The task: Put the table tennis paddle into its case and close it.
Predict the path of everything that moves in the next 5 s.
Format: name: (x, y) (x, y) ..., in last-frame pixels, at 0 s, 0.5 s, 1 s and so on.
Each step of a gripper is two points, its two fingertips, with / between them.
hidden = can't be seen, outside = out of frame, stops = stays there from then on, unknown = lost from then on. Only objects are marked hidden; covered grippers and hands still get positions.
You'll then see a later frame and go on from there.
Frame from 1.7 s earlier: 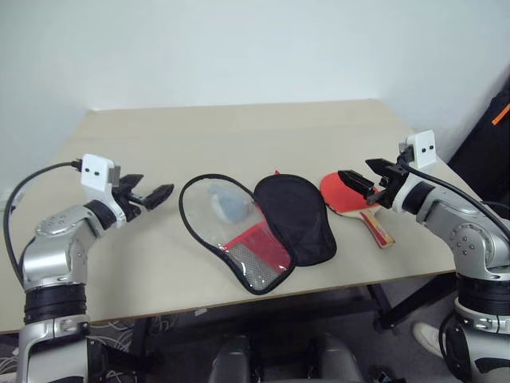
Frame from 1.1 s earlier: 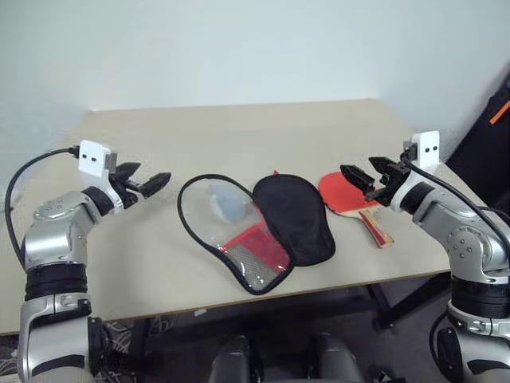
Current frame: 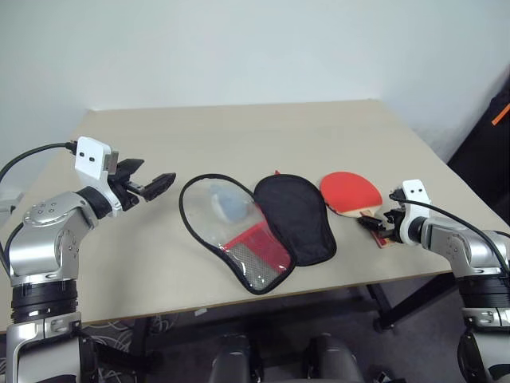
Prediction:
red table tennis paddle: (355, 202) (349, 186) (342, 171) (287, 191) (290, 204) (286, 205) (279, 206) (281, 207) (285, 207) stops
red and black paddle case with clear cover: (257, 228) (257, 228) (257, 228) (255, 228) (252, 227) (250, 227) (247, 227) (251, 226) (272, 213) (287, 209) (292, 215)
left gripper: (144, 160)/(176, 173) (147, 157)/(178, 171) (149, 155)/(180, 168) (153, 154)/(184, 168) (153, 154)/(184, 168) (154, 156)/(184, 170) (153, 160)/(183, 175) (152, 188)/(166, 195) (225, 200)/(228, 202) (273, 211)/(276, 214) (267, 227)/(282, 239)
right gripper: (357, 219)/(382, 213) (352, 207)/(371, 203) (347, 196)/(360, 192) (298, 215)/(311, 210) (301, 226)/(314, 220) (297, 226)/(314, 219) (291, 222)/(315, 213) (319, 187)/(344, 176) (335, 173)/(359, 162) (338, 170)/(363, 160) (341, 169)/(367, 160)

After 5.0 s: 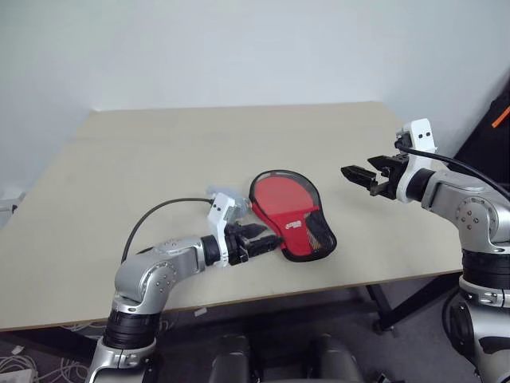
red table tennis paddle: (288, 207) (288, 207) (289, 207) (289, 207) (290, 208) (295, 210) (301, 220) (308, 238) (312, 245) (306, 243) (304, 242)
red and black paddle case with clear cover: (292, 215) (293, 214) (294, 214) (294, 214) (295, 215) (300, 217) (306, 226) (314, 245) (316, 254) (312, 256) (310, 255)
blue and white plush whale zipper charm: (228, 203) (229, 203) (229, 203) (229, 203) (231, 203) (234, 202) (240, 201) (251, 203) (253, 208) (248, 209) (245, 208)
left gripper: (267, 227)/(282, 239) (283, 231)/(293, 240) (299, 235)/(304, 240) (297, 237)/(300, 240) (287, 241)/(290, 244) (293, 242)/(296, 245) (299, 254)/(302, 257) (303, 277)/(307, 281) (296, 286)/(300, 291) (263, 227)/(267, 232) (245, 187)/(249, 191)
right gripper: (341, 169)/(367, 160) (337, 169)/(363, 161) (334, 170)/(359, 162) (332, 168)/(357, 160) (329, 165)/(355, 156) (326, 166)/(353, 156) (322, 165)/(348, 155) (314, 167)/(338, 155) (309, 169)/(332, 156) (310, 171)/(334, 160) (303, 181)/(322, 173)

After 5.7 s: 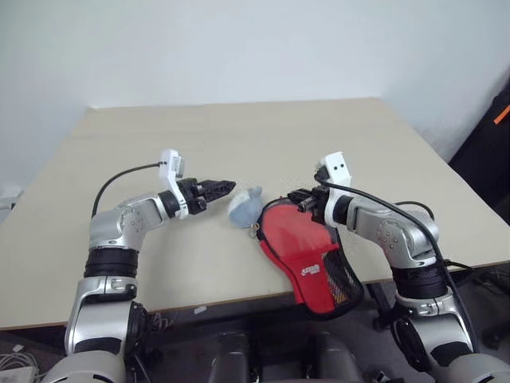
blue and white plush whale zipper charm: (245, 208) (245, 208) (251, 212) (257, 217) (253, 217) (244, 204) (252, 184) (281, 172) (307, 187) (297, 199) (297, 205)
left gripper: (233, 182)/(236, 184) (232, 188)/(236, 190) (241, 199)/(247, 201) (252, 209)/(259, 211) (250, 209)/(257, 212) (241, 197)/(248, 199) (248, 177)/(255, 179) (277, 166)/(284, 169) (298, 178)/(307, 184) (287, 183)/(298, 198) (270, 170)/(281, 182)
right gripper: (287, 195)/(297, 191) (282, 213)/(291, 209) (280, 219)/(289, 215) (282, 220)/(290, 217) (282, 221)/(290, 218) (280, 222)/(289, 218) (278, 222)/(287, 219) (277, 223)/(286, 219) (277, 224)/(286, 220) (277, 225)/(287, 221) (285, 238)/(296, 229)

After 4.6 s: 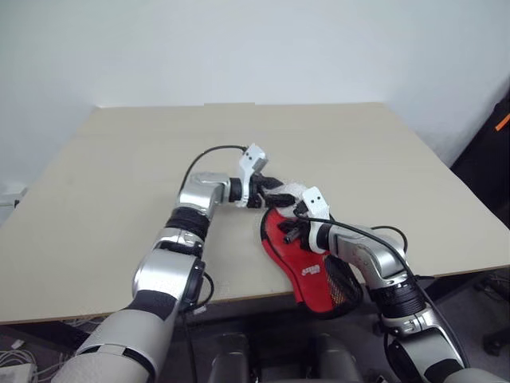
red table tennis paddle: (306, 243) (306, 243) (306, 243) (306, 243) (306, 243) (306, 243) (306, 243) (307, 243) (311, 246) (314, 247) (316, 248)
red and black paddle case with clear cover: (311, 256) (311, 256) (311, 256) (311, 256) (311, 256) (311, 256) (311, 256) (312, 257) (315, 259) (318, 261) (320, 262)
blue and white plush whale zipper charm: (294, 200) (298, 206) (298, 206) (298, 202) (299, 184) (298, 180) (322, 182) (356, 209) (378, 263) (400, 309) (412, 333)
left gripper: (284, 184)/(296, 200) (267, 167)/(277, 177) (257, 200)/(262, 203) (269, 214)/(273, 218) (308, 217)/(312, 221) (309, 230)/(313, 233) (308, 230)/(312, 233) (305, 228)/(309, 232) (303, 227)/(307, 231) stops
right gripper: (277, 226)/(287, 221) (287, 241)/(299, 231) (292, 214)/(312, 195) (294, 207)/(309, 195) (300, 187)/(311, 180) (300, 182)/(310, 176) (324, 182)/(334, 176) (361, 210)/(372, 203) (386, 267)/(398, 255) (412, 311)/(416, 294) (429, 335)/(428, 314)

